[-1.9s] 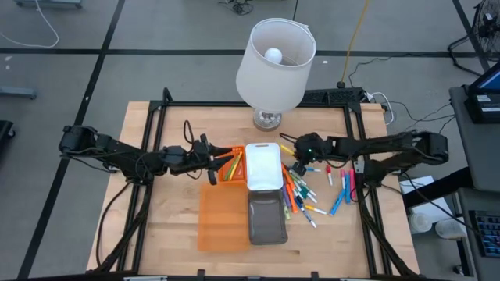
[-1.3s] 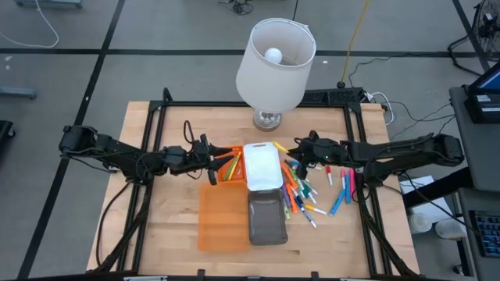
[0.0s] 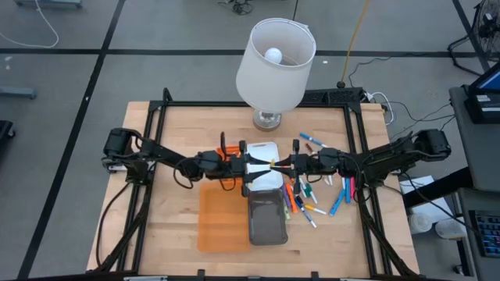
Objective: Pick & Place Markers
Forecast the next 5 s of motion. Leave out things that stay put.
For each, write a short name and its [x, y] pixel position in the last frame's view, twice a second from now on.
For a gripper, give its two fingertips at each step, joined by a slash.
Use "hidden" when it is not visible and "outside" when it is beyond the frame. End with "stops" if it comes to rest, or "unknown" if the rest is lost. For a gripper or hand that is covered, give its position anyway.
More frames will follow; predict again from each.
yellow marker: [270, 165] [270, 165] [270, 165] [270, 165] [260, 166] [240, 161] [230, 161] stops
blue and white marker: [313, 140] [317, 135] [321, 130] [324, 126] [324, 125] [322, 127] stops
robot's left gripper: [270, 163]/[271, 170] [270, 160]/[271, 167] [276, 161]/[276, 167] [276, 163]/[276, 166] [266, 165]/[267, 167] [237, 155]/[238, 156] [231, 150]/[234, 156] [230, 149]/[236, 157] [231, 150]/[236, 159] [233, 152]/[236, 163] [227, 170]/[224, 182]
robot's right gripper: [270, 166]/[270, 166] [270, 169]/[270, 168] [270, 169]/[270, 168] [270, 169]/[270, 168] [271, 174]/[271, 167] [276, 171]/[277, 159] [281, 171]/[281, 159] [281, 171]/[281, 160] [281, 171]/[282, 160] [286, 171]/[286, 160] [295, 176]/[295, 166]

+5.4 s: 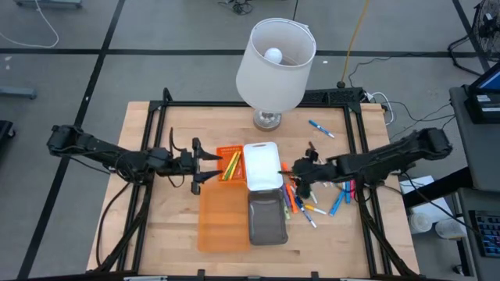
orange highlighter: [290, 176] [290, 176] [289, 177] [289, 179] [294, 170] [288, 160] [273, 176] [273, 177] [273, 177] [250, 187] [231, 200]
robot's left gripper: [223, 159]/[223, 171] [223, 161]/[224, 172] [223, 161]/[224, 172] [224, 161]/[224, 172] [224, 162]/[224, 172] [224, 161]/[225, 171] [240, 162]/[241, 174] [272, 167]/[273, 178] [278, 174]/[278, 178] [262, 177]/[263, 180] [234, 209]/[234, 211]
robot's right gripper: [289, 178]/[292, 169] [290, 181]/[293, 173] [291, 183]/[293, 176] [295, 181]/[296, 177] [300, 169]/[301, 167] [283, 161]/[284, 158] [269, 176]/[269, 173] [269, 177]/[269, 175] [269, 177]/[269, 175] [271, 180]/[271, 169] [276, 176]/[277, 166]

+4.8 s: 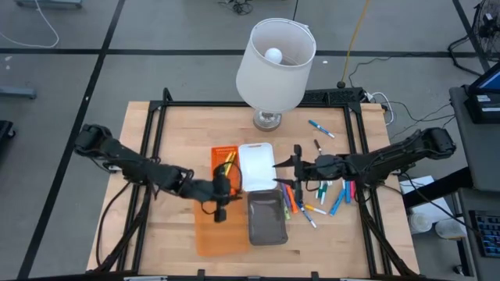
orange highlighter: [233, 194] [227, 210] [222, 227] [224, 238] [227, 244] stops
robot's left gripper: [242, 195]/[242, 198] [224, 211]/[224, 217] [226, 203]/[226, 218] [238, 188]/[239, 204] [249, 176]/[248, 193] [250, 165]/[251, 181] stops
robot's right gripper: [273, 178]/[273, 167] [281, 176]/[281, 166] [283, 175]/[283, 166] [289, 180]/[289, 171] [291, 173]/[292, 165] [284, 166]/[284, 166] [269, 170]/[269, 170] [281, 164]/[281, 164] [299, 168]/[299, 168] [295, 204]/[295, 204] [290, 224]/[290, 224]

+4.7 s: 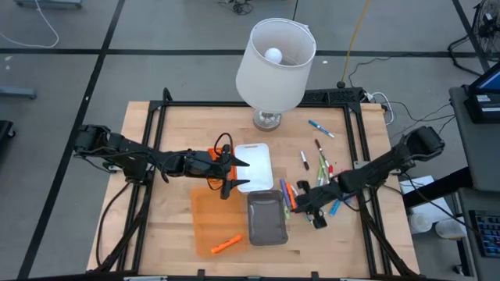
light green highlighter: [285, 206] [285, 206] [285, 206] [290, 194] [292, 188] [291, 191] [291, 190] [291, 190] [291, 191] [287, 178] [283, 168]
purple highlighter: [286, 194] [286, 194] [286, 193] [293, 183] [297, 176] [296, 176] [297, 176] [296, 176] [296, 176] [299, 172] [302, 169]
robot's left gripper: [249, 166]/[250, 180] [249, 165]/[250, 180] [249, 166]/[250, 180] [249, 166]/[250, 180] [249, 166]/[250, 180] [249, 166]/[249, 180] [249, 166]/[249, 180] [249, 166]/[249, 181] [249, 166]/[249, 181] [249, 166]/[249, 180] [253, 151]/[254, 167]
robot's right gripper: [295, 214]/[295, 214] [287, 218]/[287, 218] [283, 213]/[283, 213] [288, 203]/[288, 203] [287, 185]/[287, 185] [288, 195]/[288, 187] [289, 196]/[290, 185] [292, 198]/[293, 188] [295, 190]/[295, 188] [292, 173]/[293, 171] [278, 168]/[278, 165]

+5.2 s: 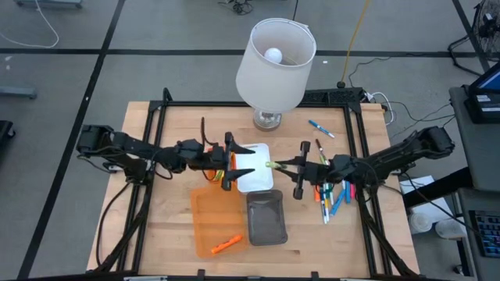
light green highlighter: [281, 167] [277, 169] [276, 169] [275, 171] [259, 172] [244, 187] [232, 204] [219, 222] stops
robot's left gripper: [256, 153]/[255, 170] [280, 159]/[280, 177] [285, 157]/[284, 175] [284, 173]/[284, 176] [271, 171]/[271, 173] [241, 208]/[240, 211] [230, 216]/[229, 222] [235, 202]/[233, 216] [237, 165]/[237, 179] [237, 155]/[239, 170] [237, 155]/[239, 170]
robot's right gripper: [274, 166]/[275, 163] [270, 167]/[271, 165] [270, 168]/[270, 165] [270, 169]/[270, 166] [269, 172]/[271, 161] [276, 165]/[280, 154] [287, 161]/[292, 151] [289, 163]/[295, 154] [298, 173]/[301, 164] stops

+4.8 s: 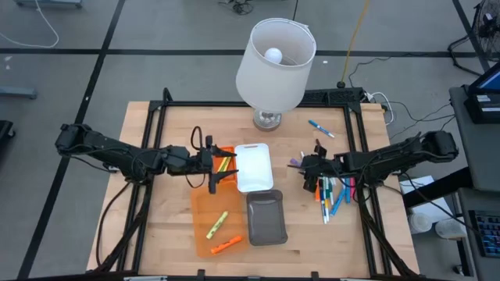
purple highlighter: [302, 169] [300, 170] [297, 170] [289, 163] [284, 160] [281, 164] [268, 167] [264, 170] [261, 168] [246, 169] [225, 207]
robot's left gripper: [237, 155]/[239, 170] [237, 152]/[239, 167] [237, 152]/[239, 165] [237, 151]/[239, 165] [241, 144]/[244, 158] [258, 157]/[258, 170] [261, 160]/[261, 172] [261, 162]/[261, 174] [261, 166]/[261, 170] [253, 169]/[252, 174] [224, 213]/[224, 216]
robot's right gripper: [298, 172]/[301, 164] [297, 173]/[299, 166] [298, 170]/[299, 167] [287, 163]/[287, 160] [277, 159]/[277, 156] [273, 164]/[273, 161] [260, 167]/[260, 164] [256, 172]/[256, 169] [256, 172]/[256, 168] [257, 172]/[257, 160] [271, 170]/[271, 158]

